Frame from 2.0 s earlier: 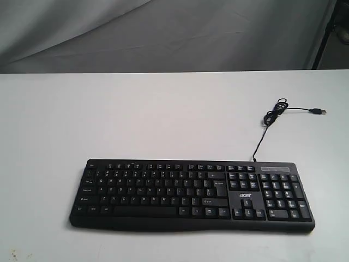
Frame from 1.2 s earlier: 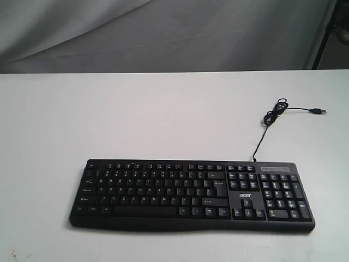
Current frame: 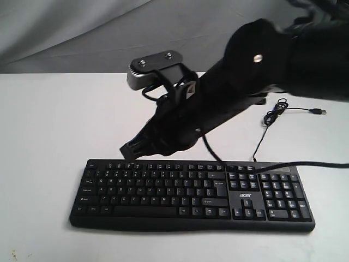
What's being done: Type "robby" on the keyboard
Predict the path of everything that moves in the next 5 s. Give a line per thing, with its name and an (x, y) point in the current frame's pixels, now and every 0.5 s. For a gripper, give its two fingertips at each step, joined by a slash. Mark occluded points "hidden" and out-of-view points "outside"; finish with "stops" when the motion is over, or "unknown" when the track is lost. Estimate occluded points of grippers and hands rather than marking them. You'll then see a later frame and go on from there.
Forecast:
robot's right gripper: (145, 147)/(145, 147) (118, 161)/(118, 161) (125, 163)/(125, 163) (126, 170)/(126, 170) (128, 173)/(128, 173) (129, 176)/(129, 176) (129, 176)/(129, 176) (168, 167)/(168, 167) (175, 173)/(175, 173) stops

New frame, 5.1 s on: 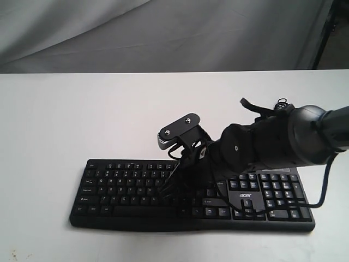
robot's right gripper: (177, 178)/(177, 178) (164, 170)/(164, 170) (144, 192)/(144, 192) (143, 191)/(143, 191) (140, 195)/(140, 195) (141, 198)/(141, 198) (139, 192)/(139, 192) (140, 188)/(140, 188) (144, 172)/(144, 172) (145, 174)/(145, 174) (147, 180)/(147, 180)

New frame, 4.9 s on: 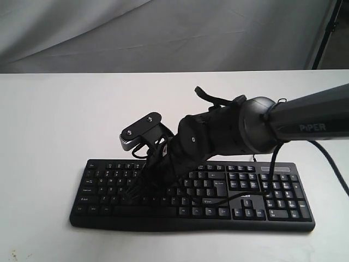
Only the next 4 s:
robot's right gripper: (147, 180)/(147, 180) (152, 157)/(152, 157) (229, 167)/(229, 167) (301, 143)/(301, 143) outside outside outside outside outside

